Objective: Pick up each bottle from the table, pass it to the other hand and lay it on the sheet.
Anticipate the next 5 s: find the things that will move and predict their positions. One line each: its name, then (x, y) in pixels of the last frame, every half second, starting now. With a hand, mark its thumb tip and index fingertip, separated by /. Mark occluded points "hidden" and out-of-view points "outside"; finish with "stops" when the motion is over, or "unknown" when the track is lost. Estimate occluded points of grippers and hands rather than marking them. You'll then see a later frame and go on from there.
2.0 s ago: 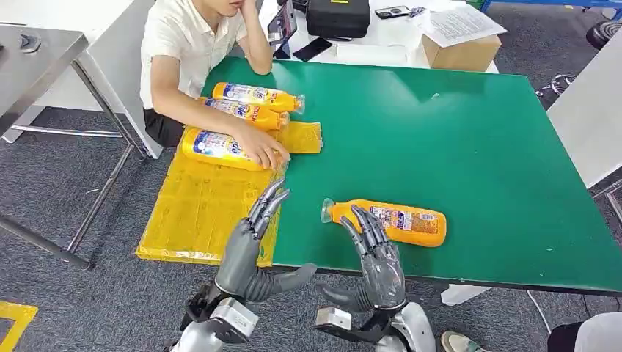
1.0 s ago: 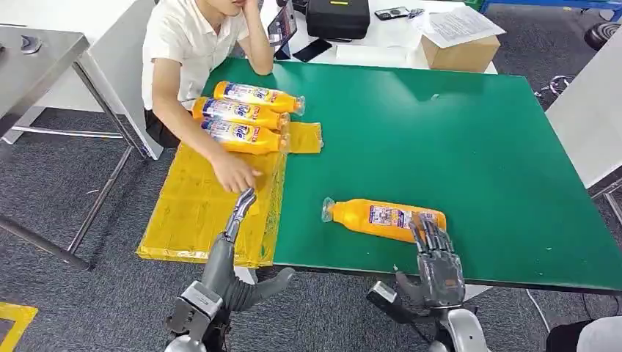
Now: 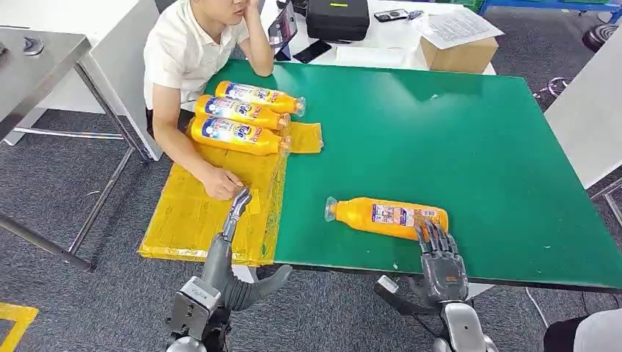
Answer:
orange detergent bottle: (389, 217) (386, 215) (386, 215) (386, 215) (386, 215) (386, 215) (386, 214) (385, 211) (385, 206) (385, 197) (381, 191)
left robot hand: (290, 267)/(251, 194) (291, 266)/(253, 194) (295, 265)/(257, 193) (296, 266)/(259, 193) (297, 268)/(260, 195) (298, 270)/(261, 196) (300, 271)/(265, 196) (308, 268)/(276, 192) (315, 266)/(284, 189) stops
right robot hand: (410, 279)/(418, 228) (409, 277)/(412, 226) (378, 253)/(378, 206) (366, 253)/(368, 206) (384, 247)/(388, 199) (401, 241)/(409, 192) (413, 236)/(423, 186) (403, 235)/(414, 184) (398, 231)/(406, 184) (403, 222)/(401, 185) (397, 219)/(401, 181)

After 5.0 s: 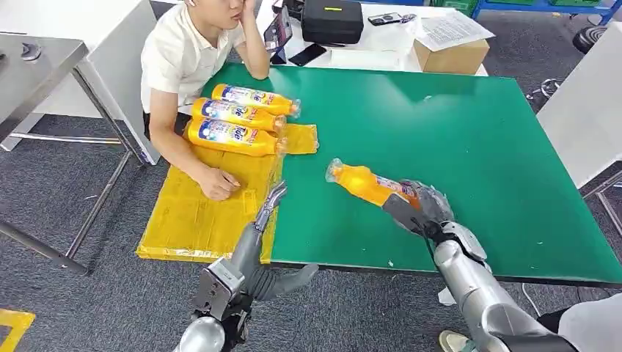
orange detergent bottle: (381, 191) (340, 179) (309, 186) (281, 209) (270, 213) (263, 206) (240, 191) (268, 214) (255, 224) (246, 202) (254, 206)
left robot hand: (317, 266)/(285, 190) (305, 264)/(279, 227) (307, 259)/(281, 222) (303, 244)/(276, 209) (299, 238)/(271, 204) (295, 229)/(262, 197) (272, 213)/(233, 188) (268, 237)/(251, 186) (258, 243)/(261, 202) (249, 220)/(252, 183) (264, 228)/(261, 184)
right robot hand: (397, 219)/(401, 181) (352, 212)/(358, 169) (321, 219)/(329, 173) (299, 252)/(300, 198) (293, 259)/(290, 201) (288, 255)/(286, 197) (277, 286)/(291, 212) (328, 277)/(352, 205) (378, 256)/(401, 186) (387, 241)/(407, 173) (418, 241)/(450, 172)
human hand on the left: (239, 184)/(235, 190) (241, 182)/(236, 189) (240, 181)/(236, 188) (237, 178)/(233, 188) (234, 176)/(230, 188) (230, 176)/(226, 187) (222, 172)/(219, 183) (191, 141)/(188, 149) (154, 115)/(149, 121) (173, 112)/(169, 119) (194, 72)/(194, 78)
human hand on the right: outside outside outside outside outside outside outside outside (191, 7)/(184, 2) outside (217, 36)/(211, 42)
second person's hand: outside outside outside outside outside outside outside (614, 172)/(605, 190) (578, 135)/(569, 152) (580, 124)/(570, 144) outside

